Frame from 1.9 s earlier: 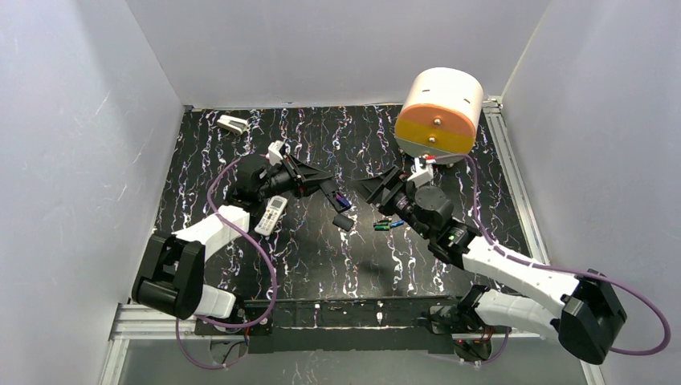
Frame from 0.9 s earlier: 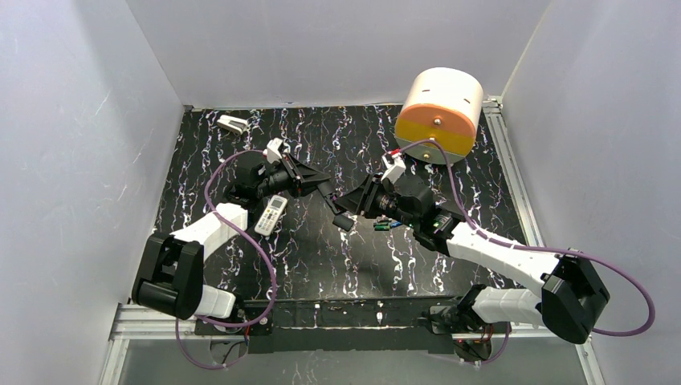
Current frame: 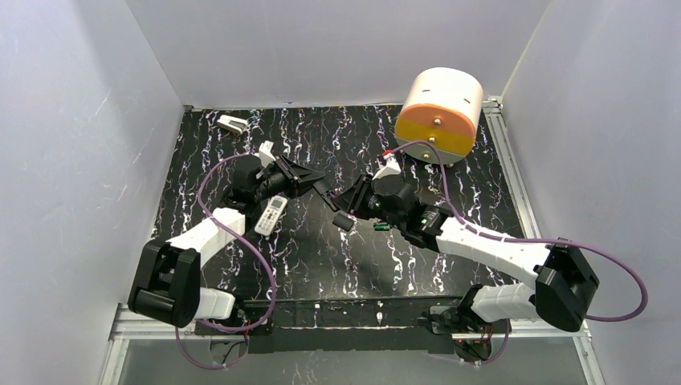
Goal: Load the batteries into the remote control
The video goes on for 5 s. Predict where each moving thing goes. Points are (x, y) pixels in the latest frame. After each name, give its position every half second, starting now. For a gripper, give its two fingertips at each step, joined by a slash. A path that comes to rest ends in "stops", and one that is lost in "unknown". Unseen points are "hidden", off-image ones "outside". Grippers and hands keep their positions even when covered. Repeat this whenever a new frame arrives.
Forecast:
robot's left gripper: (324, 177)/(324, 175) (326, 178)/(326, 177) (327, 180)/(327, 179) (326, 180)/(327, 178) (323, 181)/(323, 179) (324, 182)/(325, 181) (326, 182)/(326, 180) (329, 185)/(329, 184) stops
robot's right gripper: (335, 198)/(342, 201) (335, 196)/(350, 201) (335, 199)/(348, 201) (336, 200)/(343, 201) (336, 198)/(343, 199) (339, 205)/(346, 204) (336, 202)/(351, 202) (336, 206)/(353, 201) (332, 218)/(343, 207) (341, 218)/(344, 215) (344, 211)/(347, 209)

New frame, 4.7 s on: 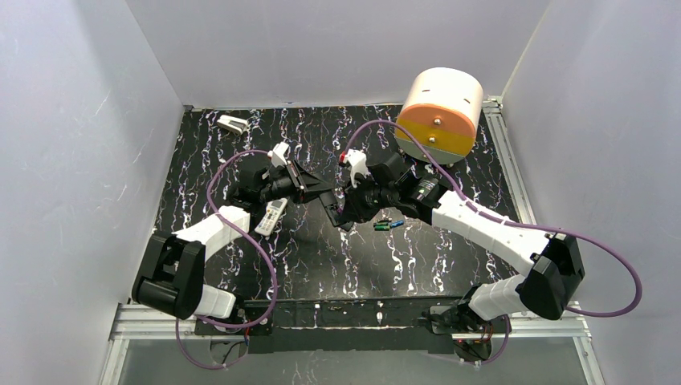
robot's right gripper: (341, 217)/(344, 215) (345, 206)/(348, 205) (339, 218)/(342, 216) (339, 219)/(344, 217) (338, 219)/(345, 216) (338, 214)/(341, 213) (335, 213)/(342, 211) (334, 210)/(346, 206) (334, 207)/(352, 203) (337, 201)/(357, 205) (336, 197)/(350, 201)

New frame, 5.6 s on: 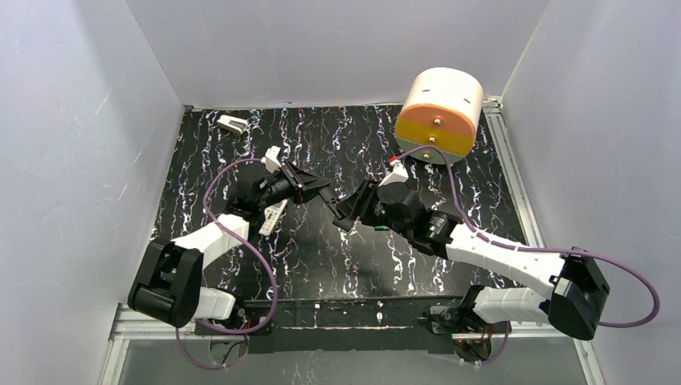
robot's left gripper: (330, 183)/(330, 182) (329, 182)/(329, 180) (323, 175)/(323, 174) (322, 174)/(322, 173) (319, 170)/(319, 168) (322, 173)/(322, 172) (330, 179)/(330, 179) (331, 181)/(331, 181) (330, 178)/(330, 178) (328, 178)/(329, 177) (316, 183)/(316, 183)
robot's right gripper: (339, 204)/(353, 208) (340, 202)/(347, 204) (335, 192)/(341, 195) (333, 191)/(340, 195) (329, 183)/(335, 186) (329, 182)/(341, 188) (331, 201)/(351, 195) (331, 212)/(341, 207) (335, 207)/(341, 205) (334, 206)/(352, 203) (376, 185)/(391, 188)

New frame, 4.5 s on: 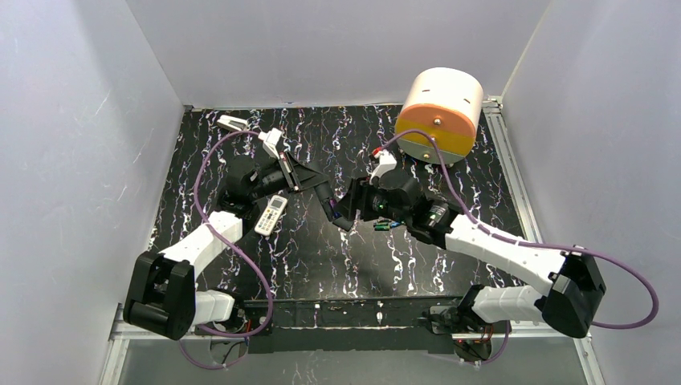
black remote control: (326, 194) (313, 199) (311, 202) (311, 201) (311, 201) (311, 201) (301, 200) (307, 198) (317, 192) stops
green battery: (382, 228) (382, 228) (382, 228) hidden hidden hidden hidden hidden (326, 196) stops
robot's left gripper: (328, 178)/(328, 178) (315, 183)/(316, 183) (316, 188)/(316, 188) (314, 185)/(315, 185) (313, 185)/(314, 185) (313, 185)/(314, 185) (305, 184)/(307, 184) (308, 184)/(309, 183) (318, 176)/(318, 175) stops
robot's right gripper: (335, 205)/(353, 203) (378, 187)/(392, 190) (375, 212)/(391, 208) (372, 229)/(382, 219) (377, 232)/(386, 224) (377, 233)/(383, 226) (376, 228)/(377, 227) (346, 187)/(347, 186) (326, 193)/(327, 192) (325, 198)/(326, 197) (323, 200)/(327, 196)

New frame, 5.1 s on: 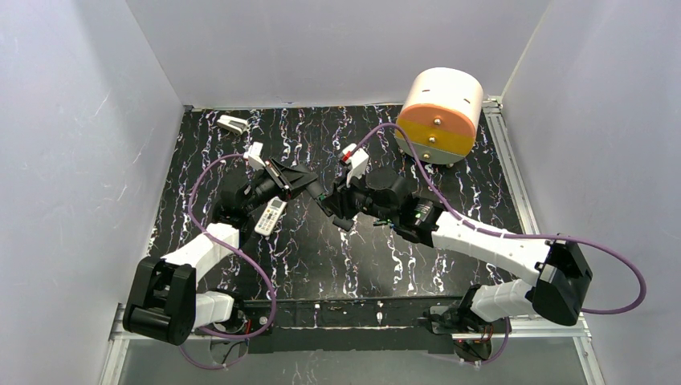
black remote control: (318, 192) (318, 192) (318, 186) (318, 177) (318, 173) (319, 171) (319, 172) (319, 173) (319, 173) (315, 175) (297, 187)
green battery: (325, 201) hidden (326, 199) (326, 190) (327, 186) (327, 184) (327, 185) (327, 187) hidden hidden (306, 200)
robot's left gripper: (317, 177)/(318, 176) (318, 177)/(318, 176) (317, 171)/(317, 170) (317, 159)/(317, 158) (317, 157)/(317, 156) (317, 154)/(317, 153) (318, 155)/(318, 154) (319, 157)/(319, 156) (318, 156)/(318, 155) (318, 156)/(318, 155) (292, 169)/(293, 168)
robot's right gripper: (323, 200)/(328, 196) (319, 197)/(338, 184) (336, 167)/(359, 175) (331, 162)/(341, 180) (333, 161)/(344, 179) (329, 167)/(341, 185) (322, 171)/(332, 188) (321, 171)/(329, 185) (321, 179)/(324, 184) (322, 176)/(332, 187) (345, 183)/(369, 178)

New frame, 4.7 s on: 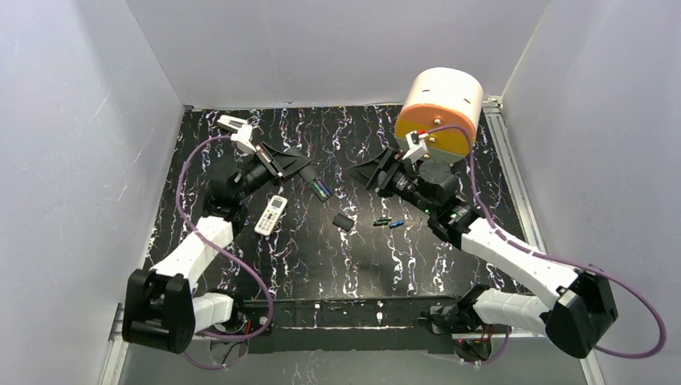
black remote control: (311, 178) (284, 196) (272, 203) (272, 203) (274, 203) (289, 202) (311, 197) (316, 195) stops
green battery: (318, 190) (295, 208) (284, 215) (284, 215) (285, 215) (299, 215) (318, 212) (323, 208) hidden hidden hidden
robot's left gripper: (309, 160)/(310, 159) (279, 181)/(280, 180) (269, 190)/(270, 189) (269, 190)/(270, 188) (270, 190)/(271, 189) (283, 187)/(284, 185) (314, 183)/(315, 183) stops
robot's right gripper: (344, 170)/(358, 176) (343, 224)/(364, 210) (339, 229)/(352, 215) (343, 230)/(351, 220) (340, 230)/(347, 220) (343, 226)/(351, 217) (340, 205)/(350, 198) (331, 214)/(341, 207) (329, 219)/(339, 211) stops

